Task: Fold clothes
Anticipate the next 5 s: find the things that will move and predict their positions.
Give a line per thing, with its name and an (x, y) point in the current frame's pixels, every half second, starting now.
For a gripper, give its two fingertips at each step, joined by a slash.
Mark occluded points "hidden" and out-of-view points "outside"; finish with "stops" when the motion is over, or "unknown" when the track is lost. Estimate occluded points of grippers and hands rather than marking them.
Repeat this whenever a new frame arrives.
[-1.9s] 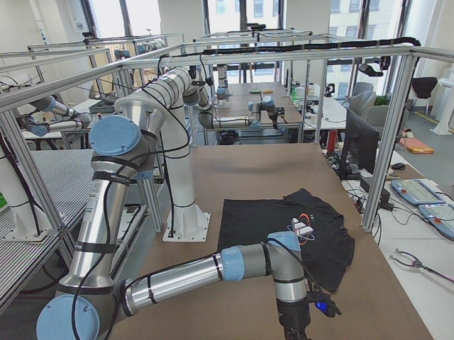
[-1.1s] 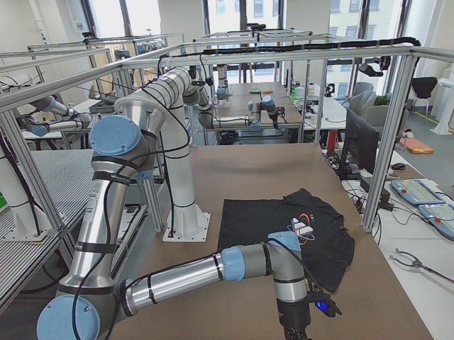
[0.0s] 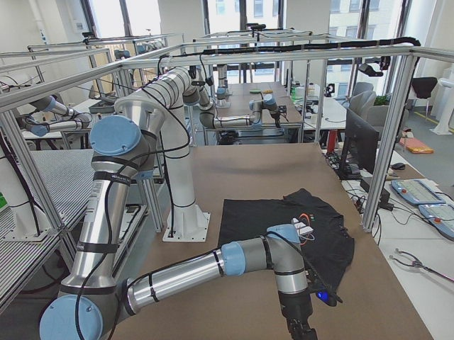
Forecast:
left gripper: (277, 127)/(280, 127) (283, 134)/(286, 134) (289, 141)/(292, 140) (294, 149)/(298, 148) (299, 158)/(303, 157) (301, 171)/(304, 170) (302, 184)/(304, 183) (302, 189)/(304, 188) stops
right gripper: outside outside outside (348, 330)/(353, 329) (347, 305)/(352, 302) (340, 291)/(344, 287) (331, 281)/(336, 278) stops

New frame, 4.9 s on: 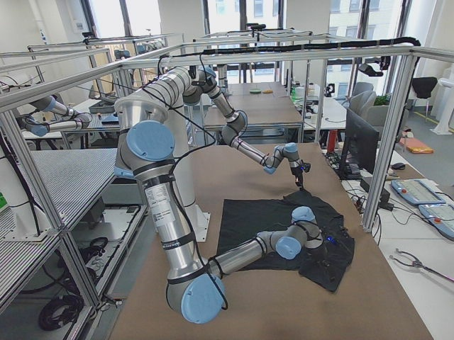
left gripper: (301, 191)/(303, 190) (302, 187)/(304, 186) (301, 191)/(304, 190) (300, 199)/(302, 199) (299, 208)/(301, 207) (299, 211)/(301, 210) stops
right gripper: (331, 282)/(335, 278) (330, 281)/(334, 277) (328, 280)/(333, 277) (327, 280)/(331, 277) (326, 280)/(330, 277) (327, 284)/(331, 280) (329, 288)/(334, 285) (331, 293)/(335, 290) stops

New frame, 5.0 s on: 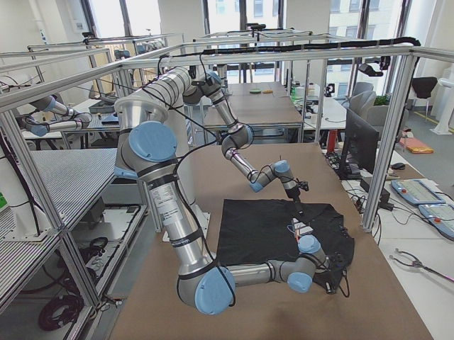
left gripper: (300, 215)/(303, 212) (302, 211)/(305, 209) (303, 208)/(306, 206) (305, 205)/(308, 203) (306, 203)/(309, 201) (303, 200)/(306, 198) (287, 193)/(290, 191) (269, 190)/(272, 188) (253, 194)/(256, 192) (241, 197)/(244, 195) (230, 199)/(233, 197)
right gripper: (331, 293)/(333, 292) (331, 280)/(334, 278) (331, 266)/(334, 264) (331, 252)/(334, 251) (321, 240)/(324, 238) (306, 231)/(311, 228) (281, 231)/(286, 229) (258, 233)/(263, 231) (241, 239)/(247, 237) (231, 242)/(237, 240) (221, 246)/(227, 243)

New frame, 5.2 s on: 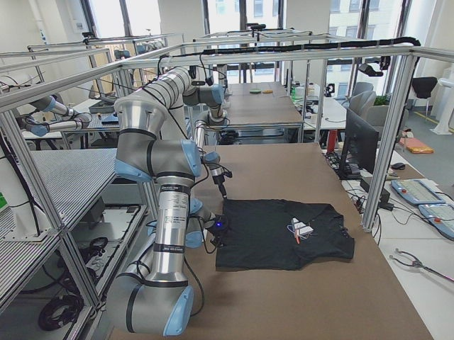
left gripper: (224, 200)/(227, 198) (224, 200)/(227, 198) (223, 200)/(226, 199) (223, 200)/(225, 199) (223, 200)/(225, 199) (223, 200)/(225, 199) (223, 200)/(225, 199) (223, 200)/(225, 199) (223, 200)/(225, 199) (229, 194)/(231, 194) (237, 186)/(239, 185)
right gripper: (216, 247)/(222, 245) (216, 247)/(222, 245) (216, 247)/(222, 245) (215, 255)/(221, 252) (212, 267)/(219, 264) (210, 279)/(216, 276) (210, 274)/(216, 272) (212, 271)/(216, 269) (213, 268)/(216, 267) (219, 261)/(222, 259) (227, 251)/(230, 249)

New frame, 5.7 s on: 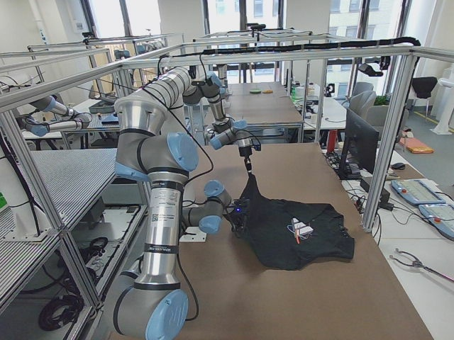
black printed t-shirt: (292, 229) (269, 228) (250, 226) (259, 230) (266, 233) (268, 234) (269, 235) stops
left gripper: (249, 174)/(251, 174) (233, 169)/(235, 169) (221, 165)/(223, 165) (247, 167)/(249, 166) (270, 170)/(272, 169) (278, 180)/(280, 179) (287, 190)/(289, 189) (291, 196)/(293, 195) (287, 192)/(289, 192) (279, 192)/(281, 191) (265, 196)/(268, 195)
right gripper: (238, 236)/(241, 234) (215, 224)/(218, 223) (196, 214)/(199, 214) (223, 220)/(225, 219) (247, 227)/(250, 225) (263, 239)/(265, 238) (278, 252)/(281, 250) (288, 259)/(291, 257) (285, 255)/(290, 254) (283, 253)/(289, 251) (282, 252)/(288, 250)

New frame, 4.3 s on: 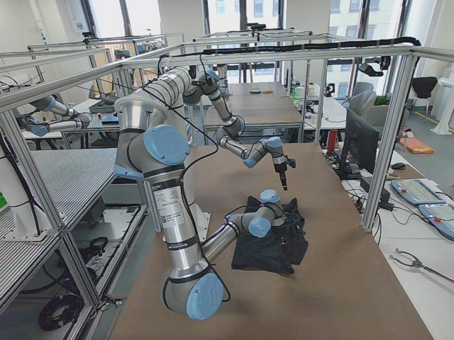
black printed t-shirt: (270, 237) (270, 237) (270, 237) (270, 237) (270, 237) (270, 233) (278, 230) (289, 228) (299, 227) stops
left gripper: (284, 191)/(287, 190) (271, 195)/(274, 194) (257, 198)/(260, 197) (245, 202)/(248, 200) (245, 201)/(247, 200) (259, 193)/(262, 193) (281, 193)/(283, 193) (304, 196)/(306, 195) (323, 197)/(325, 196) (318, 192)/(321, 191) (314, 187)/(317, 186)
right gripper: (284, 254)/(289, 251) (283, 252)/(288, 250) (281, 251)/(287, 249) (280, 250)/(286, 248) (280, 250)/(286, 248) (280, 250)/(286, 248) (280, 250)/(285, 248) (279, 250)/(285, 248) (279, 249)/(284, 247) (279, 243)/(284, 241) (279, 237)/(284, 236)

